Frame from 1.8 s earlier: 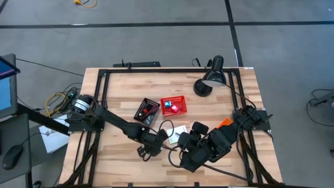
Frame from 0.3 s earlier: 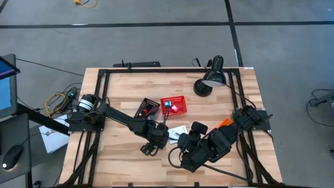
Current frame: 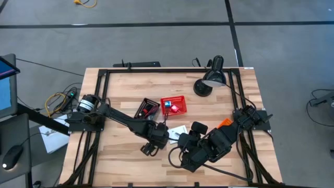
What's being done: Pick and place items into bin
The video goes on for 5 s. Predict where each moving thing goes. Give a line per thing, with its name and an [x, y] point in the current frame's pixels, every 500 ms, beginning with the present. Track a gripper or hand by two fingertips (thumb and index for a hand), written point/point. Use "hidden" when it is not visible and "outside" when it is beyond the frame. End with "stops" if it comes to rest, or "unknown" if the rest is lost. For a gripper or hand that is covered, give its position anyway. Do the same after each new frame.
robot's left gripper: [162, 140]/[156, 148] [161, 141]/[155, 148] [168, 133]/[164, 138] [183, 103]/[181, 110] [181, 101]/[180, 107] [179, 101]/[178, 108] [175, 92]/[173, 100] [130, 64]/[133, 75] [103, 72]/[105, 82] [128, 95]/[129, 104] [153, 109]/[152, 117]
robot's right gripper: [182, 150]/[185, 140] [182, 150]/[185, 140] [188, 161]/[192, 150] [203, 179]/[206, 167] [199, 174]/[202, 163] [197, 171]/[201, 161] [199, 163]/[202, 152] [219, 129]/[220, 117] [214, 129]/[216, 119] [193, 149]/[195, 139] [181, 171]/[181, 162]

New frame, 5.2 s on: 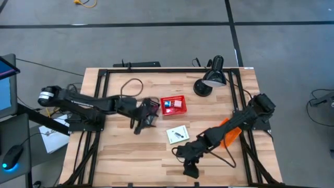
flat white box: [177, 135] [177, 135] [177, 135] [177, 135] [178, 135] [177, 135] [176, 135] [174, 135] [169, 135] [178, 134] [188, 132]
robot's left gripper: [159, 117]/[156, 126] [162, 124]/[161, 130] [167, 131]/[167, 132] [170, 137]/[170, 137] [171, 138]/[171, 138] [169, 139]/[169, 139] [167, 139]/[167, 139] [166, 140]/[166, 140] [165, 141]/[165, 141] stops
robot's right gripper: [184, 175]/[184, 167] [188, 137]/[191, 130] [187, 140]/[190, 133] [188, 134]/[193, 129] [185, 131]/[190, 126] [183, 135]/[188, 131] [183, 139]/[188, 135] [180, 139]/[185, 136] [175, 136]/[178, 134] [170, 136]/[172, 134] [172, 134]/[173, 134]

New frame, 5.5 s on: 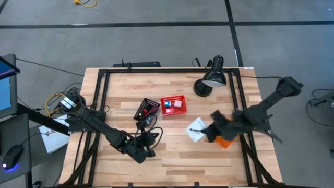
flat white box: [197, 130] [223, 127] [228, 133] [235, 133] [229, 133] [222, 134] [215, 135] [207, 127] stops
orange basket: [226, 133] [226, 133] [234, 139] [235, 140] [228, 139] [221, 137] [213, 136] [208, 128] stops
robot's left gripper: [159, 133]/[159, 133] [159, 131]/[159, 131] [160, 129]/[160, 130] [161, 128]/[161, 128] [161, 129]/[161, 129] [161, 129]/[161, 129] [161, 126]/[161, 126] [161, 125]/[161, 125] [161, 126]/[161, 126] [161, 126]/[161, 126] [157, 121]/[157, 121]
robot's right gripper: [200, 131]/[200, 130] [224, 129]/[225, 128] [229, 135]/[230, 134] [236, 134]/[237, 133] [243, 139]/[244, 139] [232, 148]/[233, 148] [215, 134]/[216, 133] [205, 126]/[208, 125] [204, 126]/[209, 125] [212, 135]/[216, 133] [204, 132]/[207, 129]

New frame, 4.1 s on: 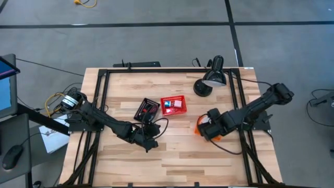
robot's left gripper: [160, 126]/[160, 126] [161, 126]/[161, 126] [152, 117]/[152, 117] [119, 102]/[119, 102] [120, 136]/[120, 136] [106, 130]/[106, 130] [115, 131]/[115, 131] [124, 117]/[124, 117] [128, 118]/[128, 118] [130, 117]/[130, 117] [131, 120]/[131, 120]
robot's right gripper: [208, 127]/[213, 125] [208, 136]/[213, 134] [207, 128]/[210, 125] [220, 115]/[222, 110] [209, 124]/[210, 120] [212, 118]/[211, 113] [217, 121]/[215, 115] [212, 106]/[213, 102] [211, 103]/[212, 99] stops

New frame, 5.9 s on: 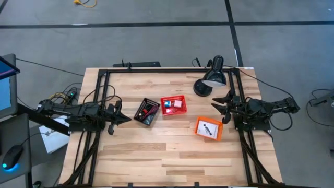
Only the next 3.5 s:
human hand: outside outside outside outside [0, 182]/[3, 177] [0, 167]/[7, 159] [2, 156]/[13, 148] [2, 157]/[15, 149]

